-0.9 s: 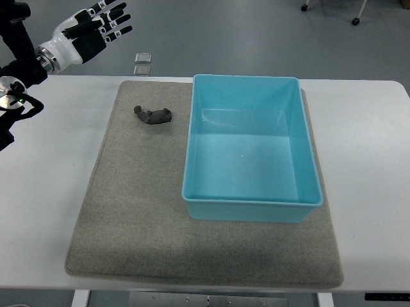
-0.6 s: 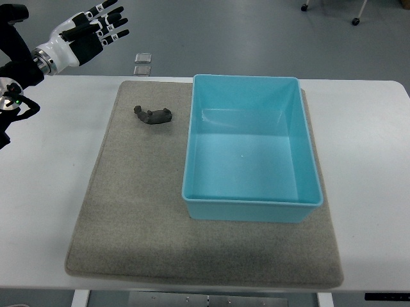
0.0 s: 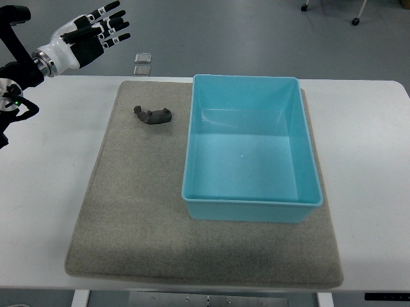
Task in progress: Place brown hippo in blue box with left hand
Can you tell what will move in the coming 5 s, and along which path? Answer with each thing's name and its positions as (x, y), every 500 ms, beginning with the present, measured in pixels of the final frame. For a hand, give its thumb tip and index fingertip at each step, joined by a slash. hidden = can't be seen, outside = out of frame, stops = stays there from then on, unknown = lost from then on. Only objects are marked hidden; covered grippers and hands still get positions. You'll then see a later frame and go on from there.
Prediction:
brown toy hippo: (154, 116) (154, 116) (154, 116) (154, 116) (154, 116) (154, 116) (154, 116) (153, 117) (155, 118) (151, 113) (137, 77)
left robot hand: (100, 30)/(119, 3) (99, 33)/(117, 5) (102, 46)/(120, 16) (124, 76)/(141, 38) (147, 106)/(163, 60) (151, 121)/(169, 76) (152, 131)/(171, 91) (154, 128)/(166, 108) (157, 127)/(167, 112) (153, 121)/(163, 107) (137, 86)/(150, 71)

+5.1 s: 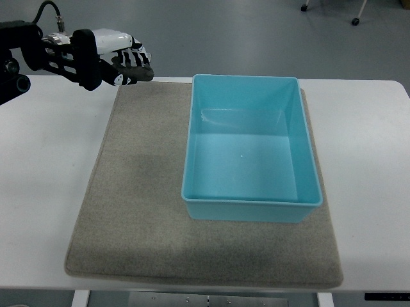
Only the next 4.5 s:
brown toy hippo: (135, 72) (190, 95) (224, 115) (227, 127) (230, 139) (231, 146) stops
left robot hand: (135, 81)/(148, 65) (189, 105)/(204, 90) (217, 113)/(232, 93) (212, 96)/(221, 65) (207, 79)/(210, 37) (180, 66)/(185, 22) (125, 59)/(141, 27) (91, 56)/(115, 33) stops

